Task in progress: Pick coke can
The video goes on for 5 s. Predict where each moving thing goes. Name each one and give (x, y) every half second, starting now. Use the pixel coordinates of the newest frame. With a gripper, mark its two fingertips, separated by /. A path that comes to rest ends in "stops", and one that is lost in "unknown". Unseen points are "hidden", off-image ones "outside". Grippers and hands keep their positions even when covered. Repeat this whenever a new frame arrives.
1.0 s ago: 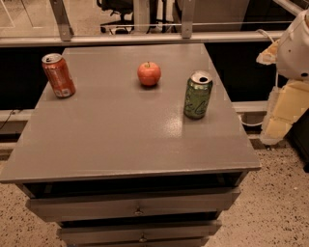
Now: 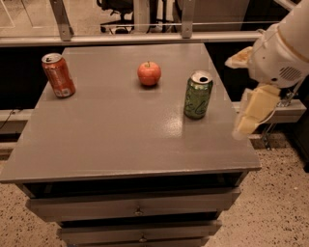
robot gripper: (238, 136)/(226, 63) (197, 124)/(184, 52) (177, 119)/(168, 45) (153, 116)/(152, 46) (107, 103)/(116, 41) (83, 95)/(93, 33) (75, 92)/(90, 34) (71, 90)/(90, 37) (56, 85)/(77, 37) (44, 87)/(65, 43) (43, 85)/(61, 49)

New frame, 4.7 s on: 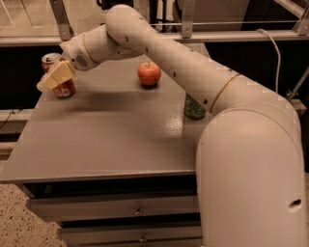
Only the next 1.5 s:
red coke can: (59, 76) (62, 76) (64, 75) (66, 75)
robot gripper: (40, 88)/(60, 45) (44, 84)/(61, 51) (49, 80)/(61, 57) (52, 78)/(62, 61)

